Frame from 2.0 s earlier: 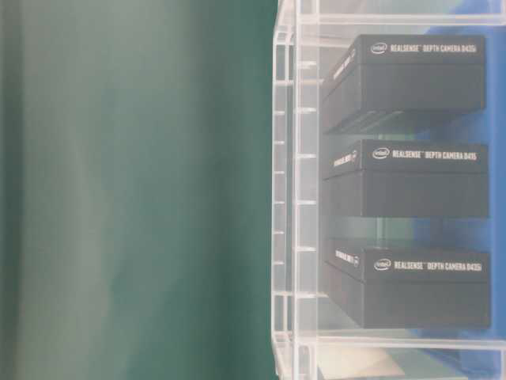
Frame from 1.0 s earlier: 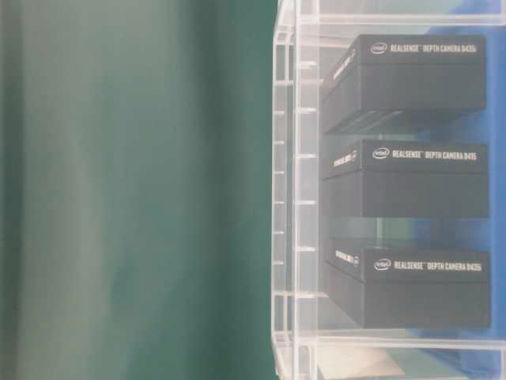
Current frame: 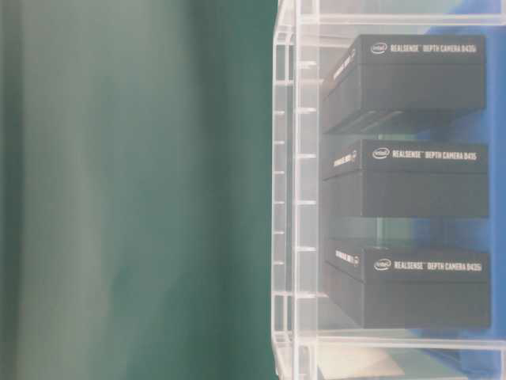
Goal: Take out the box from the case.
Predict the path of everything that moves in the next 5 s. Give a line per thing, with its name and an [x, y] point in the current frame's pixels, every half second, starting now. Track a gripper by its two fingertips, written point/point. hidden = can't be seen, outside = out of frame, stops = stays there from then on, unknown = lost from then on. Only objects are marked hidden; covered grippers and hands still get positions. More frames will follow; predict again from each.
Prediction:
right gripper: outside outside outside outside outside outside outside outside outside [236, 0]/[229, 14] [249, 34]/[240, 108]

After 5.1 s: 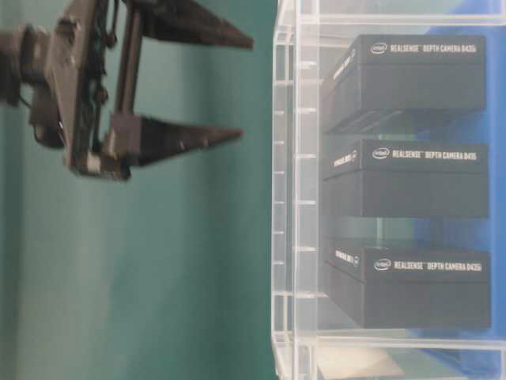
right gripper: [253, 44]/[243, 134] [268, 120]/[255, 207] [272, 147]/[259, 232] [272, 147]/[259, 231] [276, 148]/[264, 231] [287, 150]/[277, 234] [314, 151]/[308, 236] [344, 143]/[340, 225] [362, 138]/[358, 220] [375, 144]/[371, 221] [383, 145]/[382, 222]

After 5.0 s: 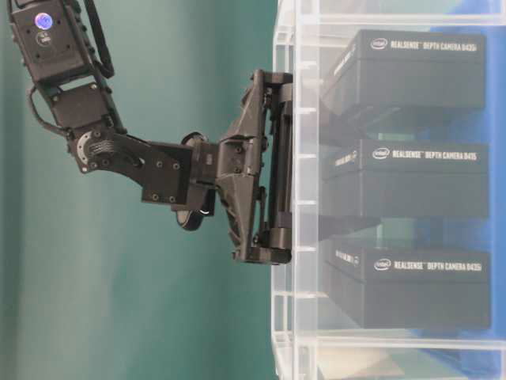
black RealSense D415 box: [406, 179] [405, 173] [403, 171] [341, 174] [245, 174] [171, 174] [154, 172] [151, 169] [150, 161] [138, 152] [115, 143]
right gripper: [383, 145]/[382, 222] [385, 146]/[385, 213] [382, 145]/[382, 211] [325, 142]/[330, 213] [234, 138]/[240, 212] [165, 138]/[167, 212] [148, 137]/[151, 210] [144, 134]/[148, 208] [140, 125]/[148, 200] [119, 110]/[139, 198] [84, 90]/[116, 201]

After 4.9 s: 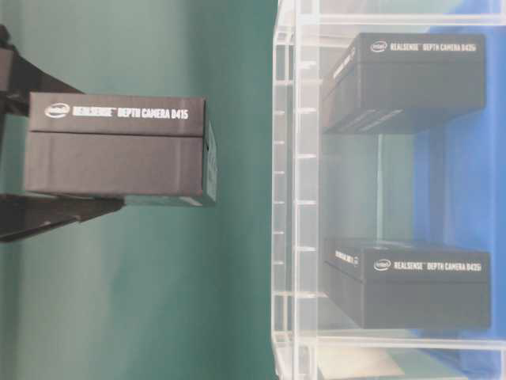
black RealSense D415 box: [119, 148] [94, 112] [110, 89] [402, 84] [482, 97] [487, 114] [490, 127] stops
right gripper: [91, 98]/[124, 203] [48, 43]/[71, 192] [96, 13]/[112, 182] [432, 25]/[435, 177] [504, 31]/[504, 171] [504, 38]/[504, 184] [504, 37]/[504, 193] [426, 23]/[418, 178] [239, 11]/[214, 153] [175, 8]/[148, 66] outside

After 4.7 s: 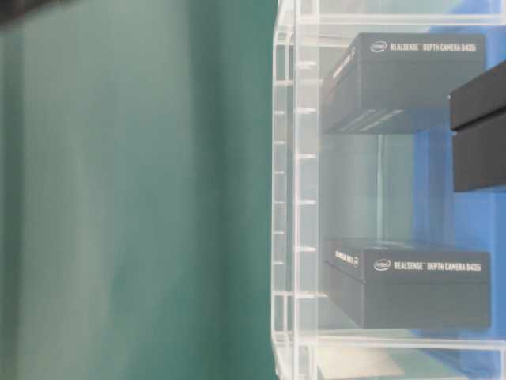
left gripper: outside outside outside outside outside outside outside [163, 364]/[182, 378] [170, 285]/[189, 362] [174, 248]/[193, 327] [176, 246]/[193, 326]

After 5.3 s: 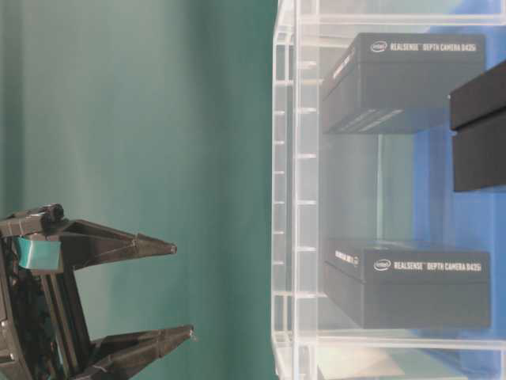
black RealSense D435i box: [408, 283] [408, 283] [408, 283] [408, 283] [408, 283] [408, 283] [408, 283] [409, 287] [408, 290] [408, 293] [390, 300]
left gripper: [176, 249]/[193, 330] [176, 249]/[193, 330] [179, 250]/[195, 330] [216, 252]/[228, 333] [259, 255]/[269, 337] [306, 245]/[314, 327] [341, 239]/[351, 321] [354, 241]/[364, 321] [356, 247]/[363, 323] [357, 254]/[362, 326] [338, 258]/[342, 331]

